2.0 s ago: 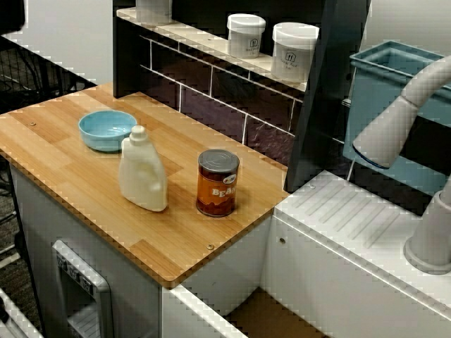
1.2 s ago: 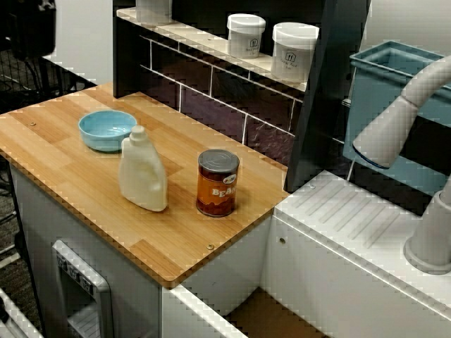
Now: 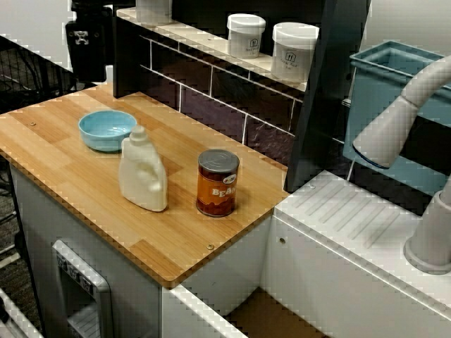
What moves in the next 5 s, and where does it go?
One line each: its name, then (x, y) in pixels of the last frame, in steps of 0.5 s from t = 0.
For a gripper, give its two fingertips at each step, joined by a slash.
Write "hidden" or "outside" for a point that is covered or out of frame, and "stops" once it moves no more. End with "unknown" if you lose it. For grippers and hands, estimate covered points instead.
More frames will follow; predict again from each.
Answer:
cream plastic milk jug: (142, 171) (142, 171) (142, 171) (142, 171) (142, 171) (142, 171) (142, 171) (142, 171) (138, 170) (131, 169) (130, 140)
black robot gripper: (92, 80)/(103, 63) (92, 92)/(115, 75) (96, 95)/(118, 76) (99, 98)/(123, 78) (114, 110)/(144, 89) (115, 127)/(142, 105) (115, 149)/(140, 126) (121, 166)/(144, 141) (124, 171)/(143, 147) (118, 165)/(135, 144) (117, 135)/(133, 114)

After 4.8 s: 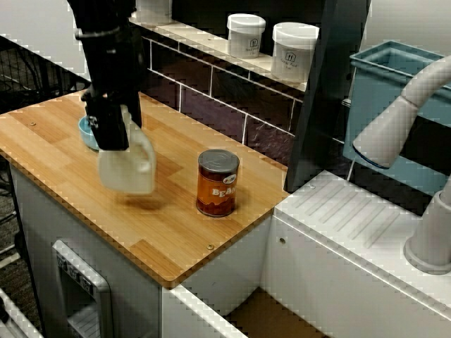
cream plastic milk jug: (127, 154) (135, 122) (147, 93) (150, 79) (129, 72) (109, 58) (94, 41) (88, 30) (78, 32) (80, 37) (82, 42)
black robot gripper: (114, 149)/(130, 127) (123, 116)/(138, 95) (139, 89)/(147, 71) (145, 80)/(149, 63) (124, 73)/(127, 58) (107, 60)/(107, 46) (96, 43)/(94, 32) (92, 34)/(89, 23) (81, 43)/(80, 30) (84, 54)/(83, 40) (88, 66)/(86, 50)

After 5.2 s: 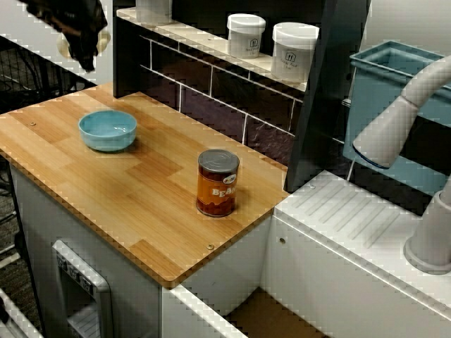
cream plastic milk jug: (82, 44) (84, 54) (85, 64) (86, 71) (89, 78) (90, 77) (87, 66) (86, 53) (91, 44) (103, 45) (111, 48)
black robot gripper: (89, 70)/(87, 54) (92, 84)/(91, 67) (94, 97)/(94, 80) (96, 104)/(97, 87) (100, 113)/(101, 96) (100, 112)/(101, 95) (99, 99)/(98, 82) (95, 77)/(94, 61) (95, 55)/(93, 42) (106, 45)/(105, 33) (113, 42)/(112, 30)

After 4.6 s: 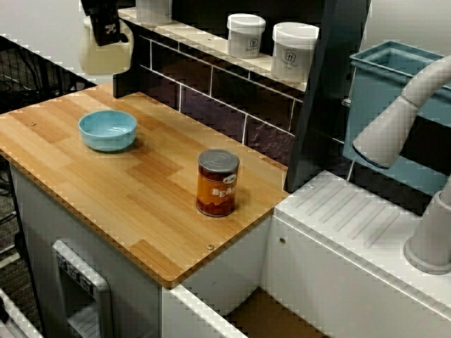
cream plastic milk jug: (106, 45) (112, 49) (121, 59) (132, 81) (139, 106) (145, 119) (150, 130) (150, 141) (149, 146) stops
black robot gripper: (109, 43)/(107, 31) (114, 42)/(113, 30) (123, 49)/(121, 36) (134, 71)/(132, 57) (142, 101)/(139, 85) (150, 115)/(145, 100) (155, 128)/(149, 113) (155, 139)/(149, 124) (154, 146)/(147, 130) (149, 147)/(141, 129) (142, 136)/(132, 116)

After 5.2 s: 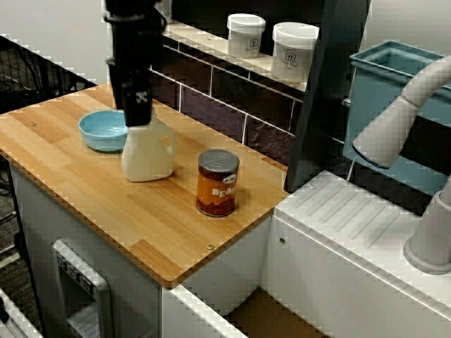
light blue bowl: (108, 130) (108, 130) (108, 130) (108, 130) (108, 130) (108, 130) (108, 130) (105, 132) (105, 117) (106, 95) (108, 72)
black robot gripper: (138, 125)/(127, 106) (126, 112)/(109, 93) (113, 100)/(91, 80) (108, 102)/(84, 83) (107, 114)/(84, 96) (105, 126)/(84, 110) (102, 133)/(84, 118) (97, 131)/(86, 123) (97, 115)/(88, 109) (96, 94)/(88, 88) (98, 71)/(89, 65)

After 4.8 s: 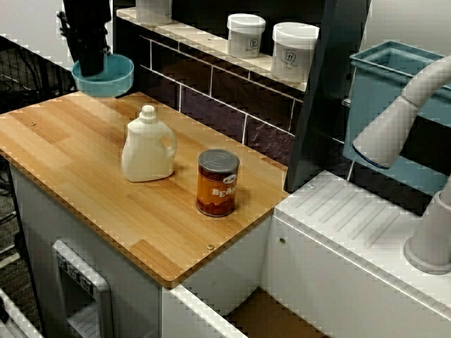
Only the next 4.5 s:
light blue bowl: (103, 75) (116, 67) (129, 60) (138, 64) (144, 76) (127, 107) (115, 144) (134, 160) (154, 176) (169, 189)
black robot gripper: (93, 75)/(85, 68) (106, 66)/(97, 60) (118, 58)/(109, 52) (128, 62)/(118, 56) (135, 73)/(125, 68) (119, 102)/(108, 97) (106, 137)/(96, 132) (125, 152)/(114, 147) (143, 168)/(133, 162) (158, 180)/(147, 175)

